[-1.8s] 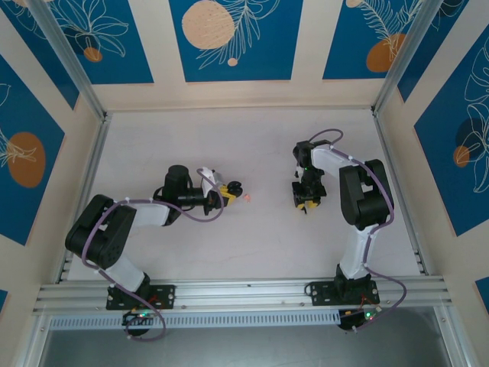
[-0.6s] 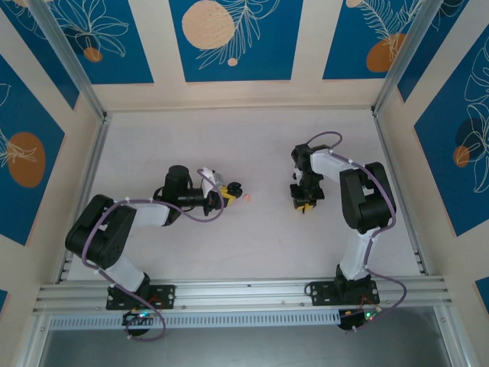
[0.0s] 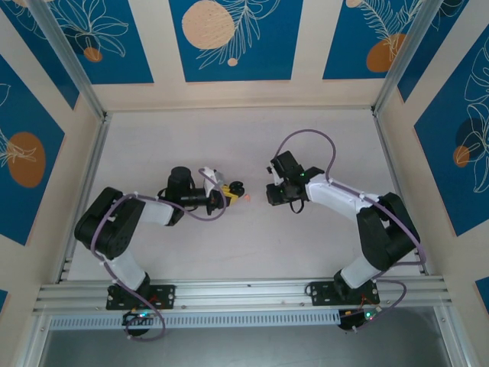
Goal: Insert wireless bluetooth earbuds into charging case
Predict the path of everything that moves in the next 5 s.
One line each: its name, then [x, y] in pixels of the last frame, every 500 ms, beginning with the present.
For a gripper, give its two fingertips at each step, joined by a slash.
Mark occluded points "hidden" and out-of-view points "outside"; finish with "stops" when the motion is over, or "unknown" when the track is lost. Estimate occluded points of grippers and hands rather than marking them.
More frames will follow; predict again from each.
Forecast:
robot's right gripper: [277, 194]/[281, 193] [254, 175]/[258, 174] [240, 173]/[244, 171] [241, 173]/[245, 172] [243, 175]/[247, 174] [243, 179]/[249, 176] [239, 180]/[250, 175] [241, 175]/[253, 170] [248, 177]/[261, 176] [244, 186]/[259, 185] [242, 185]/[256, 184]

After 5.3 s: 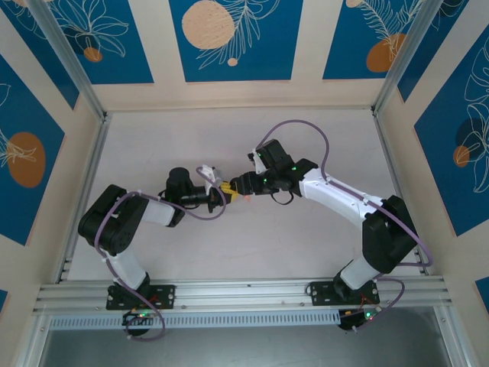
robot's right gripper: [244, 184]/[257, 183] [245, 183]/[258, 183] [248, 181]/[261, 181] [253, 177]/[261, 177] [250, 177]/[254, 177] [247, 177]/[251, 177] [245, 178]/[249, 178] [245, 180]/[248, 180] [245, 180]/[248, 180] [257, 167]/[262, 162] [250, 170]/[252, 153]

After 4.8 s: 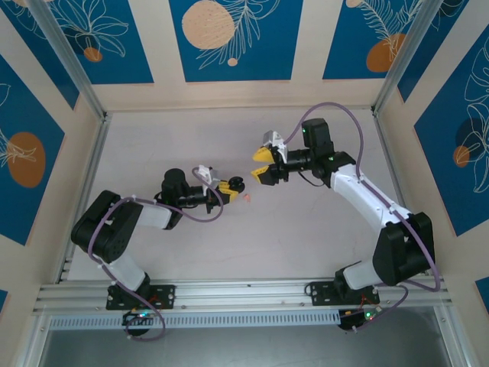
round black charging case: [236, 185] [236, 185] [236, 185] [236, 186] [238, 189] [238, 189] [241, 187] [261, 184] [284, 184] [293, 185] [294, 185]
robot's left gripper: [237, 189]/[238, 191] [237, 189]/[238, 192] [237, 189]/[238, 192] [237, 190]/[238, 193] [237, 190]/[238, 192] [237, 190]/[238, 192] [237, 190]/[238, 192] [231, 183]/[237, 195] [217, 168]/[228, 176] [214, 172]/[227, 178] [208, 182]/[223, 186]
robot's right gripper: [253, 170]/[257, 156] [246, 179]/[246, 163] [242, 190]/[240, 175] [242, 194]/[239, 182] [253, 188]/[251, 176] [244, 191]/[243, 180] [243, 188]/[243, 184] [269, 183]/[269, 181] [294, 185]/[295, 183] [300, 186]/[301, 185] [299, 187]/[302, 185]

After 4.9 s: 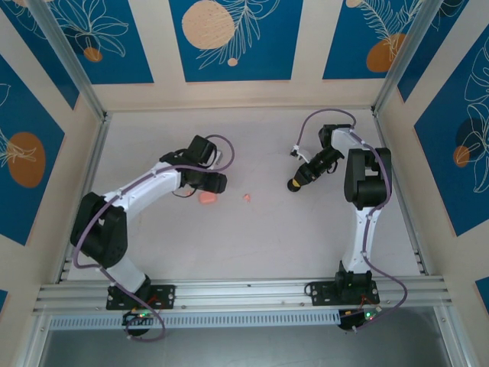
pink charging case: [208, 197] [208, 197] [208, 197] [208, 197] [208, 197] [208, 197] [208, 197] [210, 198] [229, 207] [236, 211] [237, 211]
robot's left gripper: [208, 181]/[222, 185] [207, 186]/[222, 190] [205, 187]/[221, 190] [202, 192]/[219, 195] [199, 193]/[217, 194] [200, 197]/[217, 198] [202, 197]/[217, 198] [204, 195]/[218, 198] [227, 203]/[235, 212] [238, 204]/[242, 216] [239, 202]/[243, 215]
robot's right gripper: [299, 187]/[302, 185] [299, 185]/[304, 181] [298, 167]/[307, 161] [278, 163]/[289, 159] [267, 166]/[277, 161] [265, 168]/[276, 163] [264, 168]/[275, 162] [262, 167]/[272, 166] [266, 180]/[273, 184] [255, 195]/[261, 199] [245, 206]/[251, 209]

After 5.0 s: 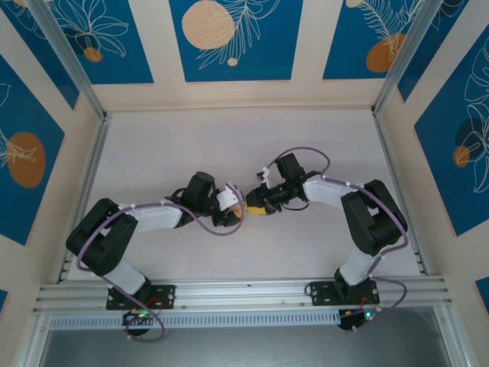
pink charging case: [237, 211] [237, 210] [238, 209] [240, 209] [243, 207] [246, 205] [243, 212] [245, 211] [248, 210] [251, 208] [251, 208]
robot's left gripper: [239, 202]/[243, 215] [239, 202]/[243, 214] [239, 200]/[243, 212] [236, 189]/[244, 211] [233, 193]/[238, 214] [234, 198]/[237, 217] [238, 203]/[239, 217] [239, 210]/[239, 215] [243, 207]/[243, 212] [246, 206]/[247, 211] [247, 204]/[248, 212]
robot's right gripper: [245, 205]/[252, 209] [242, 206]/[247, 209] [240, 208]/[244, 209] [249, 202]/[252, 202] [250, 201]/[252, 199] [254, 209]/[256, 205] [252, 214]/[253, 210] [252, 217]/[252, 210] [258, 213]/[260, 200] [255, 209]/[256, 200] [256, 207]/[257, 201]

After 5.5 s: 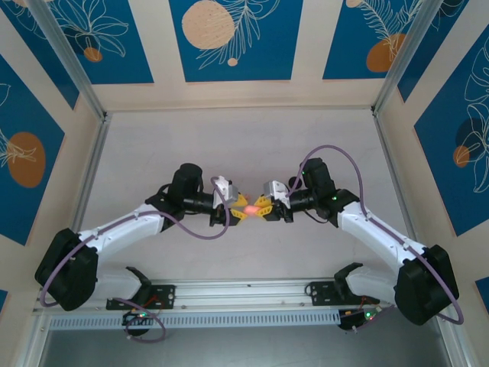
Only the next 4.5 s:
pink charging case: [251, 210] [249, 210] [249, 210] [249, 208] [250, 206] [237, 195] [219, 184] [215, 192] stops
robot's left gripper: [248, 205]/[248, 216] [248, 207]/[248, 219] [249, 210]/[249, 217] [249, 210]/[249, 216] [248, 209]/[248, 214] [235, 197]/[236, 201] [218, 186]/[220, 189] [213, 195]/[216, 198] stops
robot's right gripper: [257, 209]/[257, 204] [254, 209]/[254, 204] [253, 209]/[253, 204] [253, 209]/[254, 197] [258, 194]/[261, 183] [261, 183]/[267, 173] [257, 179]/[265, 177] [250, 191]/[260, 190] [246, 196]/[257, 193] [247, 196]/[255, 194]

